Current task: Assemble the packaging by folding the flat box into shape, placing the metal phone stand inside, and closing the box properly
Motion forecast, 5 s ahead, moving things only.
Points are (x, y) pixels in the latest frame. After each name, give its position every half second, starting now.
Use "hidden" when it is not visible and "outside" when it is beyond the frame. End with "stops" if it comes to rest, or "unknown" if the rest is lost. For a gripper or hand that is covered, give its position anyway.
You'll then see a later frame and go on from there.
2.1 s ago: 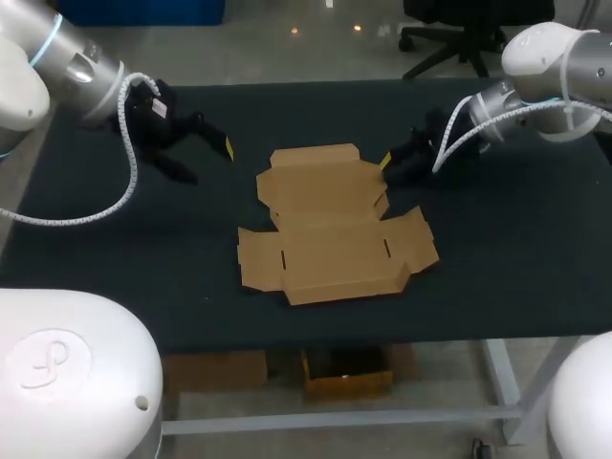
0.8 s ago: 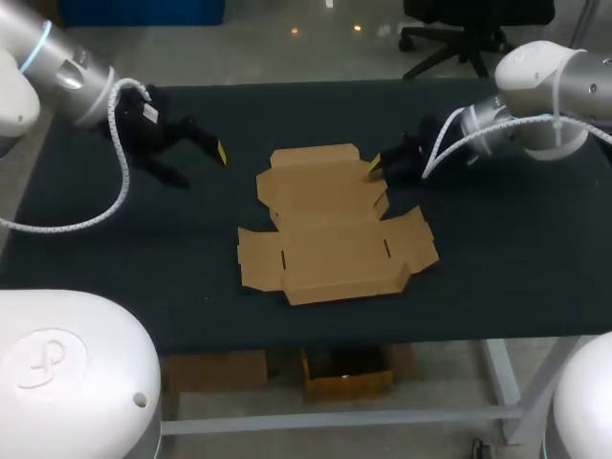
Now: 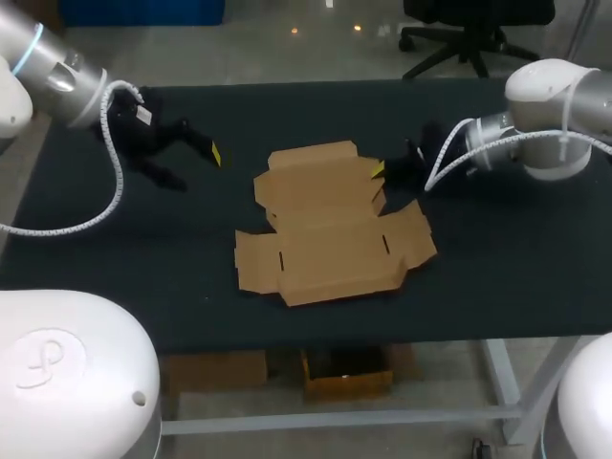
brown cardboard box: (331, 227) (330, 222) (331, 222) (328, 211) (324, 201) (320, 194) (318, 190) (315, 186) (313, 182) (311, 180) (310, 177)
robot's left gripper: (196, 170) (197, 166) (197, 167) (202, 160) (213, 154) (228, 146) (237, 143) (239, 141) (259, 135) (267, 133) (270, 133)
robot's right gripper: (379, 176) (382, 167) (384, 167) (381, 156) (379, 145) (375, 138) (374, 135) (372, 131) (373, 129) stops

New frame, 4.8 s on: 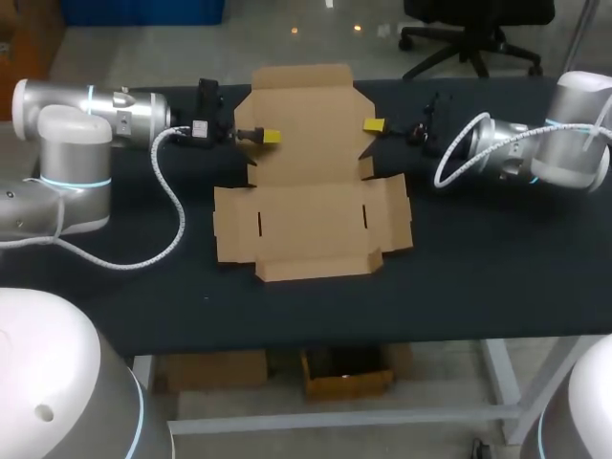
brown cardboard box: (311, 178) (310, 176) (309, 175) (309, 174) (309, 172) (309, 166) (311, 153) (318, 141) (322, 133) stops
robot's left gripper: (270, 133) (273, 132) (276, 133) (276, 132) (276, 132) (274, 130) (278, 111) (285, 98) (291, 93) stops
robot's right gripper: (371, 126) (370, 125) (369, 123) (369, 124) (369, 123) (376, 122) (402, 124) (419, 140) (420, 161) (421, 160) (416, 164)

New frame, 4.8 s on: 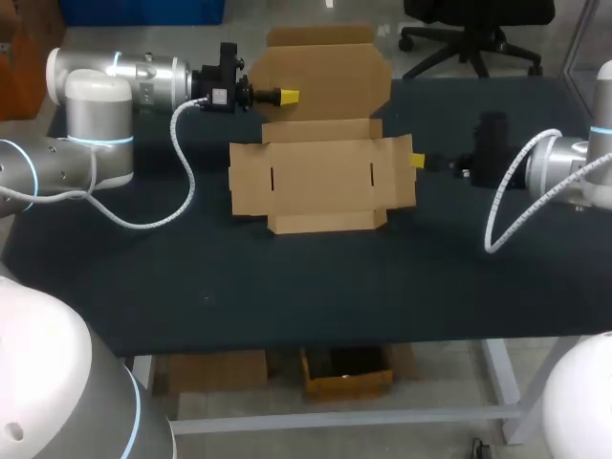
robot's right gripper: (418, 160) (418, 175) (412, 196) (389, 212) (366, 224) (352, 231) (340, 235) (335, 237) (331, 232) (330, 226) (329, 225)

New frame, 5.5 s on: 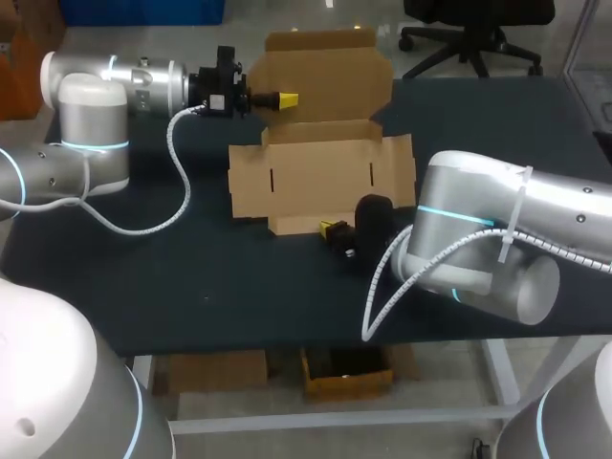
brown cardboard box: (322, 134) (322, 134) (322, 134) (322, 134) (323, 135) (324, 137) (325, 139) (325, 141) (325, 142) (327, 147) (328, 150)
robot's left gripper: (290, 97) (290, 97) (290, 97) (290, 97) (291, 98) (293, 102) (295, 104) (295, 108) (294, 113) (295, 122) (295, 131)

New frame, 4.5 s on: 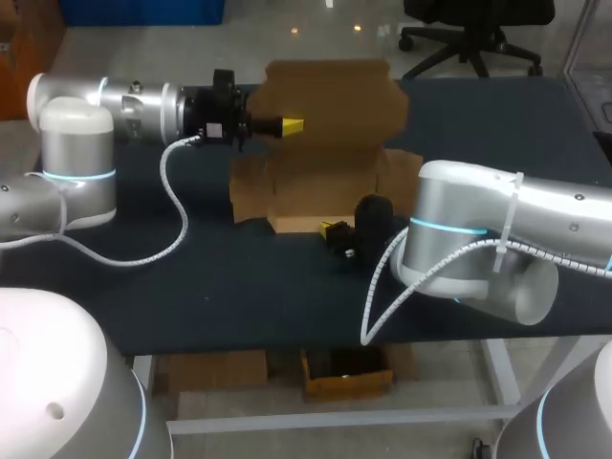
robot's left gripper: (295, 122) (295, 131) (295, 136) (293, 141) (293, 144) stops
robot's right gripper: (329, 228) (329, 228) (329, 228) (329, 228) (329, 228) (329, 228) (329, 228) (329, 228) (329, 228) (331, 224) (354, 233)

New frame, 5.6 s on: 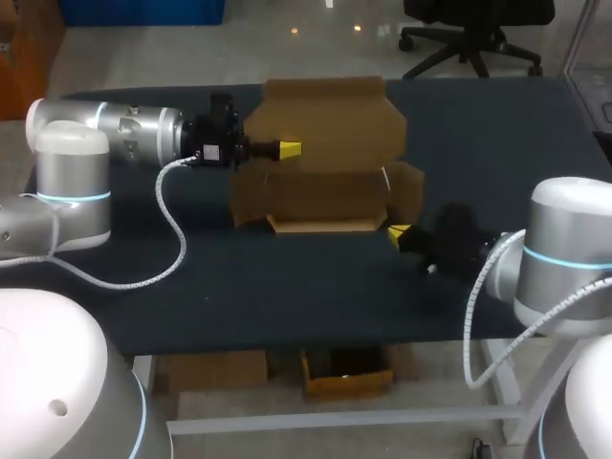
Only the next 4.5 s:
robot's right gripper: (398, 232) (426, 231) (442, 219) (438, 208) (424, 199) (416, 196) (415, 200) (413, 204) (412, 206) (410, 208)

